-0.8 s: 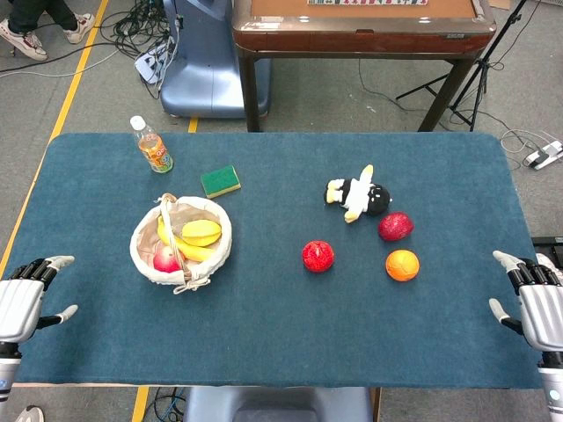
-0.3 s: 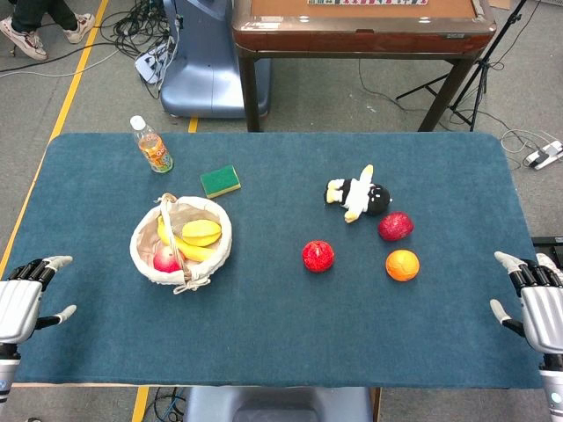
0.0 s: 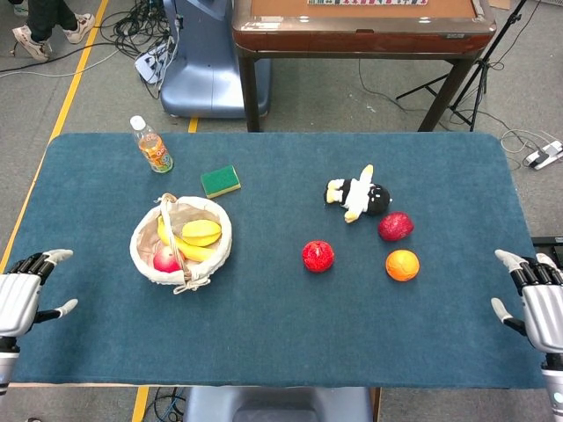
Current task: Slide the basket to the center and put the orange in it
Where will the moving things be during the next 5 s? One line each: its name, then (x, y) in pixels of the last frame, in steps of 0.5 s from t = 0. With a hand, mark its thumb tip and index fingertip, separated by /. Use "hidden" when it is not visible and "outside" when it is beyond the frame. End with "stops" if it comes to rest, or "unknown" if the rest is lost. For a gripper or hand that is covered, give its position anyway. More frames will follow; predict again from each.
cloth-lined wicker basket: (181, 241) (181, 241) (181, 241) (181, 241) (181, 241) (183, 241) (197, 231) (225, 234) (247, 236) (262, 242) (266, 245)
red pomegranate: (318, 256) (318, 256) (318, 256) (318, 256) (318, 256) (318, 256) (318, 256) (318, 256) (318, 256) (326, 268) (336, 277)
yellow banana: (183, 245) (183, 245) (183, 245) (183, 245) (183, 245) (184, 245) (199, 240) (222, 247) (245, 245) (261, 249) (264, 251)
yellow starfruit: (201, 233) (201, 233) (201, 233) (201, 233) (201, 233) (201, 232) (201, 220) (227, 224) (251, 224) (266, 230) (271, 233)
pink-red apple: (168, 260) (168, 260) (168, 260) (168, 260) (168, 260) (170, 260) (199, 255) (229, 260) (244, 260) (255, 264) (257, 268)
left robot hand: (77, 301)/(72, 252) (94, 252)/(89, 203) (129, 244)/(132, 196) (157, 239)/(167, 195) (174, 232)/(183, 200) (177, 227)/(186, 202) (193, 216)/(200, 191) (216, 212)/(225, 187) (246, 213)/(254, 191) (264, 218)/(276, 195) (264, 224)/(287, 183)
right robot hand: (493, 299)/(496, 251) (498, 289)/(500, 238) (493, 288)/(493, 238) (491, 288)/(491, 237) (493, 289)/(495, 238) (495, 290)/(499, 239) (496, 292)/(499, 241) (502, 296)/(507, 245) (512, 301)/(518, 250) (519, 304)/(526, 253) (520, 305)/(528, 254)

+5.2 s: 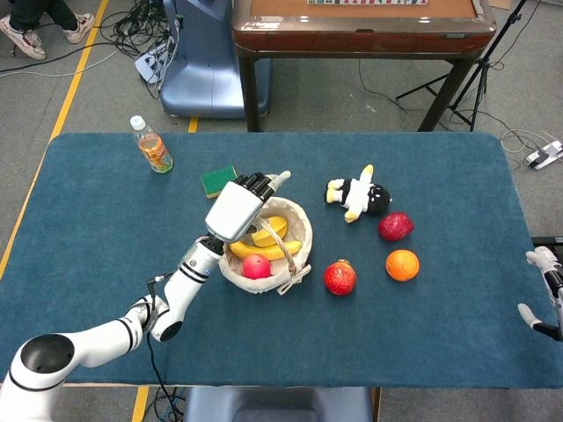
orange: (402, 266) (402, 266) (402, 266) (402, 266) (401, 266) (389, 259) (346, 233) (301, 224) (281, 229) (282, 254) (282, 254)
left robot hand: (260, 226)/(289, 173) (225, 225)/(242, 168) (169, 232)/(177, 172) (122, 240)/(121, 178) (106, 242)/(97, 177) (98, 242)/(89, 178) (88, 250)/(82, 186) (83, 255)/(77, 191) (80, 257)/(74, 193) (70, 265)/(61, 201) (54, 290)/(43, 225)
right robot hand: (519, 305)/(527, 254) (505, 303)/(508, 252) (461, 300)/(446, 249) (424, 286)/(400, 242) (404, 281)/(380, 242) (390, 275)/(373, 245) (349, 249)/(333, 217) (304, 240)/(287, 205) (294, 236)/(270, 189) (348, 236)/(330, 187) (450, 274)/(446, 219)

